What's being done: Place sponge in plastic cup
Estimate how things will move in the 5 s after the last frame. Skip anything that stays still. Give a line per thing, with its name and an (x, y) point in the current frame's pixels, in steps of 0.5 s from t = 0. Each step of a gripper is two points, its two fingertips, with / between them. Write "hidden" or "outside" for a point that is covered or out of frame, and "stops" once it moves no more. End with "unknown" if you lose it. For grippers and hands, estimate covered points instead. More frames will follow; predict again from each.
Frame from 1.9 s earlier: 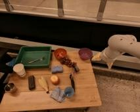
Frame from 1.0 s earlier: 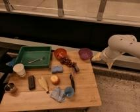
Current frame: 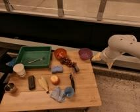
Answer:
robot's right gripper: (95, 60)/(110, 67) (94, 58)/(110, 65) (80, 56)/(96, 60) (68, 57)/(83, 59) (63, 56)/(77, 60) (63, 58)/(77, 61) (60, 63)/(72, 66) (54, 63)/(66, 66) (52, 62)/(65, 65) (51, 63)/(64, 65) (53, 64)/(65, 66)

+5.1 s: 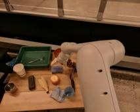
blue sponge: (57, 70) (57, 70) (56, 69) (54, 69) (54, 69) (54, 66) (58, 63) (61, 64) (62, 70) (65, 72) (67, 76)
robot's right gripper: (53, 64)/(66, 66) (54, 65)/(66, 68) (54, 66)/(65, 69) (58, 68)/(61, 69) (59, 68)/(60, 68) (60, 64)/(60, 64) (64, 61)/(65, 61) (66, 61)/(67, 61) (69, 67)/(70, 67) (74, 71)/(75, 71) (74, 71)/(75, 71)

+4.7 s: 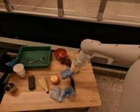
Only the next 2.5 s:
blue sponge: (67, 73) (67, 78) (67, 82) (67, 86) (69, 89) (69, 90)
robot's right gripper: (74, 71)/(75, 71) (74, 71)/(75, 71) (76, 76)/(77, 76) (75, 83)/(76, 83) (77, 87)/(78, 87) (73, 88)/(82, 90)

